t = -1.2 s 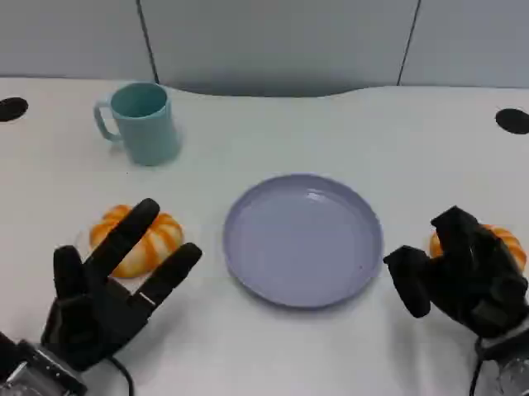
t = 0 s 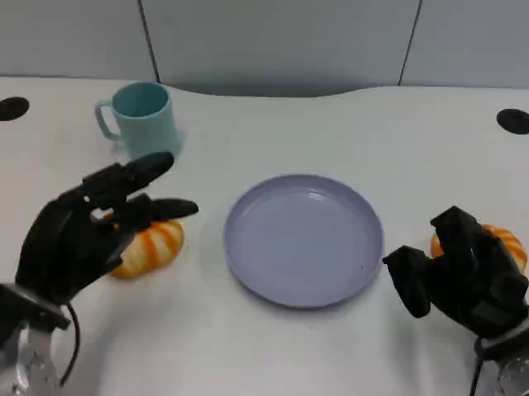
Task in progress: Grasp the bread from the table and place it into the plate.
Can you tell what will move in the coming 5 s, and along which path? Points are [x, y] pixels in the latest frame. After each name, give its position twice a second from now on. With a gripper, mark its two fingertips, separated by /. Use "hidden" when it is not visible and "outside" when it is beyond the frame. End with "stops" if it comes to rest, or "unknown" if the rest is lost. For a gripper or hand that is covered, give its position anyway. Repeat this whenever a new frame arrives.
orange striped ring bread: [136, 241] [136, 241] [136, 241] [138, 237] [140, 234] [146, 203] [183, 150] [289, 173] [304, 163] [314, 141] [309, 154]
left gripper: [132, 229]/[169, 158] [142, 239]/[165, 159] [147, 254]/[154, 174] [138, 253]/[149, 187] [129, 252]/[145, 201] [131, 229]/[148, 183] [167, 189]/[186, 137] [260, 217]/[296, 161] [266, 227]/[308, 150] [265, 233]/[310, 133] [257, 225]/[298, 137]
right gripper: [420, 312]/[437, 222] [419, 315]/[435, 224] [418, 319]/[433, 226] [418, 322]/[433, 228] [417, 324]/[433, 230] [414, 323]/[431, 229] [407, 316]/[426, 222] [398, 312]/[415, 217] [396, 311]/[411, 216] stops

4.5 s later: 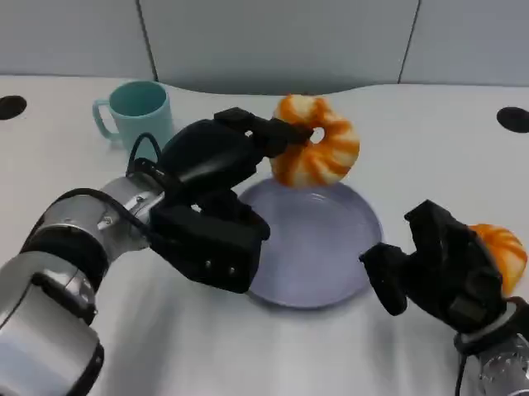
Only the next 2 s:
orange striped ring bread: [314, 141] [309, 154] [303, 166] [298, 179] [298, 179]
left gripper: [265, 233]/[310, 133] [257, 225]/[298, 137] [248, 217]/[285, 142] [240, 210]/[273, 146] [185, 216]/[202, 141]

